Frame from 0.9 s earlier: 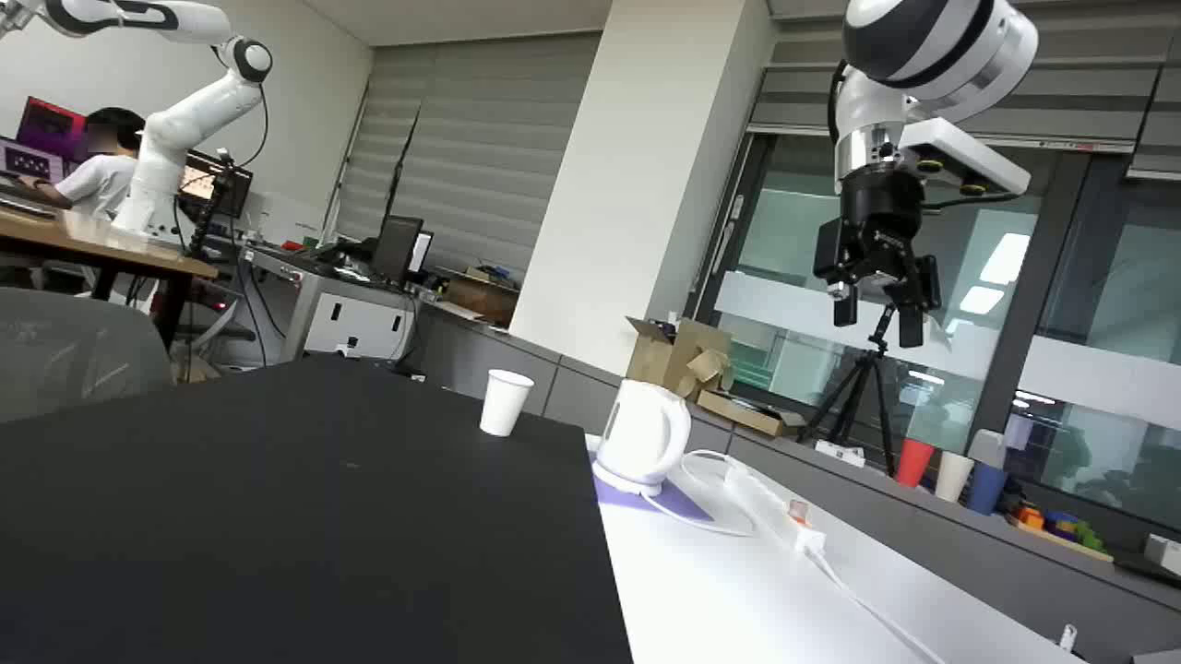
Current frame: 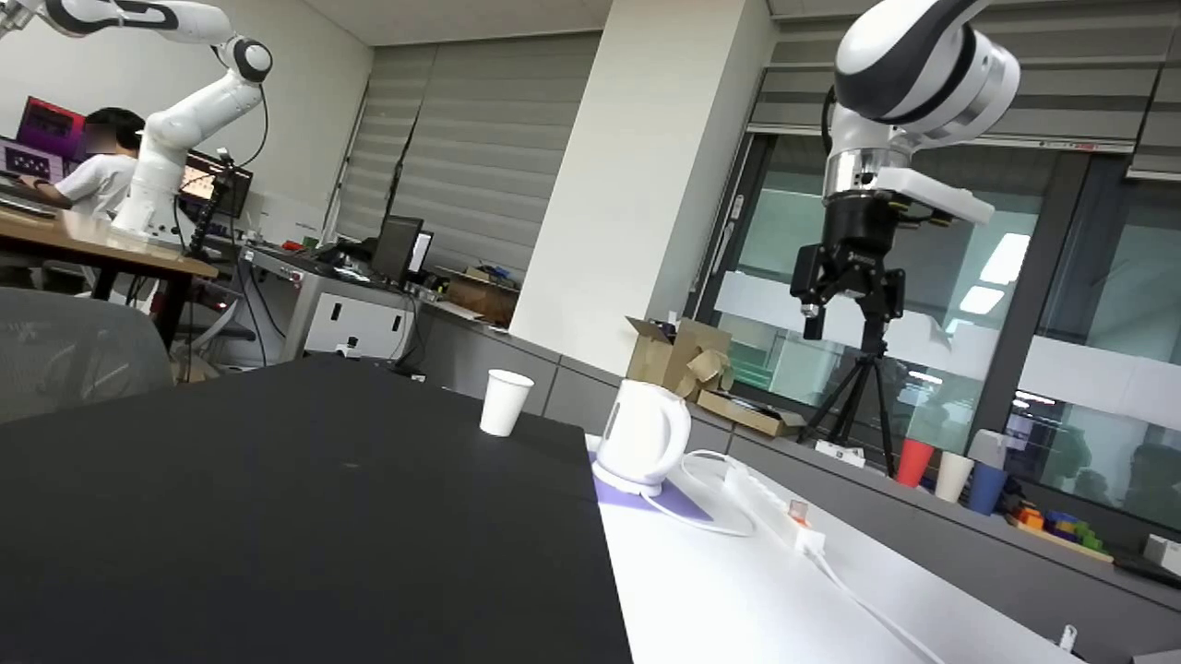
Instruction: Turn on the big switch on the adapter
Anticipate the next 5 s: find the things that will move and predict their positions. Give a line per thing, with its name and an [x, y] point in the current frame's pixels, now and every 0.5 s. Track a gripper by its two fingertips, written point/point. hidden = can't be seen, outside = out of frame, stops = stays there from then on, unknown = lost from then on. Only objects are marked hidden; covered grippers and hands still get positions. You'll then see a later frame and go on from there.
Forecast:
gripper: [868, 350]/[816, 339] [836, 368]/[805, 363] [850, 391]/[847, 390] [859, 397]/[858, 397] [857, 402]/[856, 402] [842, 448]/[841, 448] [827, 485]/[827, 485] [812, 495]/[812, 495] [811, 506]/[811, 506] [817, 516]/[817, 516] [815, 523]/[814, 523]

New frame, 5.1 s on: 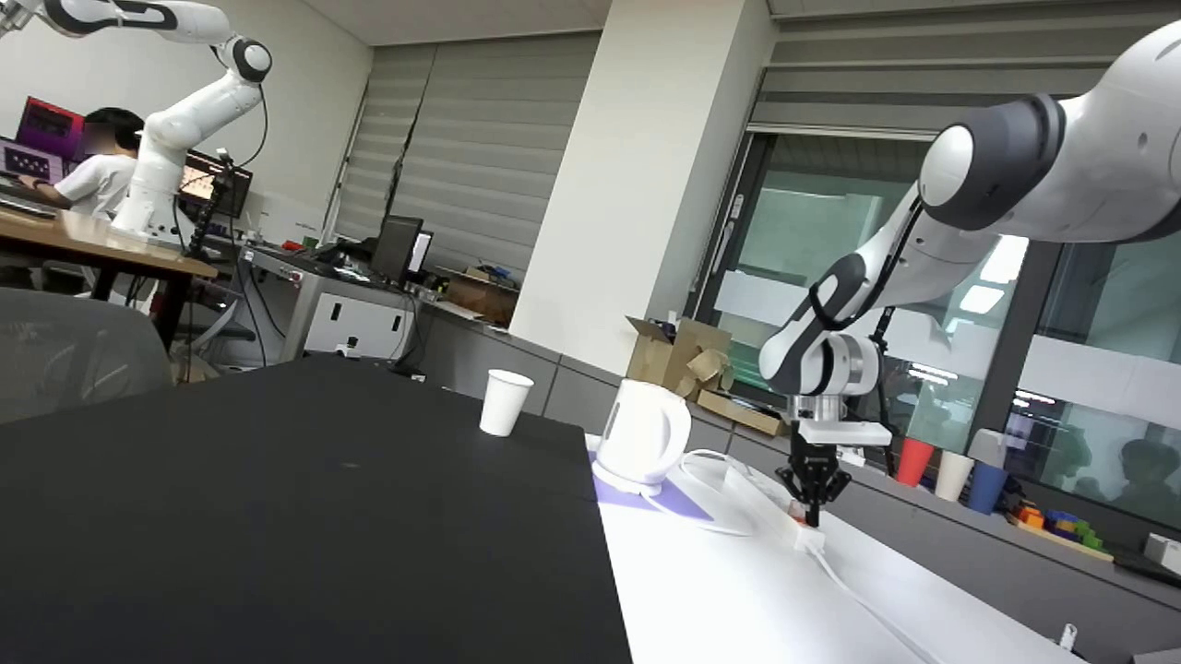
gripper: [814, 522]/[813, 522] [807, 518]/[806, 518] [807, 520]/[807, 520] [807, 521]/[807, 521] [821, 528]/[821, 528] [825, 531]/[824, 531] [826, 532]/[825, 532] [802, 515]/[801, 515] [796, 457]/[795, 457] [787, 427]/[787, 427] [797, 413]/[794, 413]

